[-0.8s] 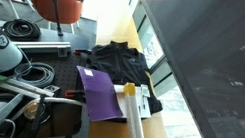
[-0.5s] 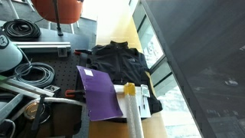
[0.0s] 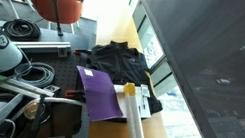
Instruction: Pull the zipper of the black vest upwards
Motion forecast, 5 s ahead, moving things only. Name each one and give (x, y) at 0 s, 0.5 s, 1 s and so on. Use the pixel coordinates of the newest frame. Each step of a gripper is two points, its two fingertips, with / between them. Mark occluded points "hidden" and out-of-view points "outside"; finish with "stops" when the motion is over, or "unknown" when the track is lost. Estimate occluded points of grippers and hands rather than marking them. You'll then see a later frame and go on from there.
gripper: outside outside (141, 32)/(137, 21) (136, 57)/(133, 45) (133, 73)/(131, 62) (131, 73)/(128, 63) (126, 78)/(124, 68) (125, 80)/(123, 70) (124, 81)/(122, 71) (124, 82)/(122, 73) (123, 80)/(122, 76)

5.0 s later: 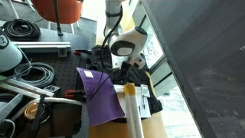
zipper pull: (122, 80) (122, 80) (121, 75) (120, 66) (119, 54) (119, 45) (118, 40) (118, 39) (118, 41) (118, 43) (118, 43)
gripper: (123, 80)/(122, 76) (122, 78)/(122, 77) (122, 73)/(122, 73) (121, 64)/(121, 63) (121, 52)/(120, 52) (119, 44)/(119, 43) (119, 38)/(118, 38) (118, 37)/(117, 36) (119, 40)/(119, 40) (120, 44)/(119, 43) (124, 51)/(120, 45)

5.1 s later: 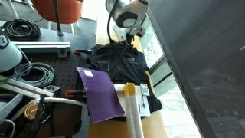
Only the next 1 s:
gripper: (126, 52)/(122, 45) (138, 54)/(133, 45) (135, 44)/(131, 32)

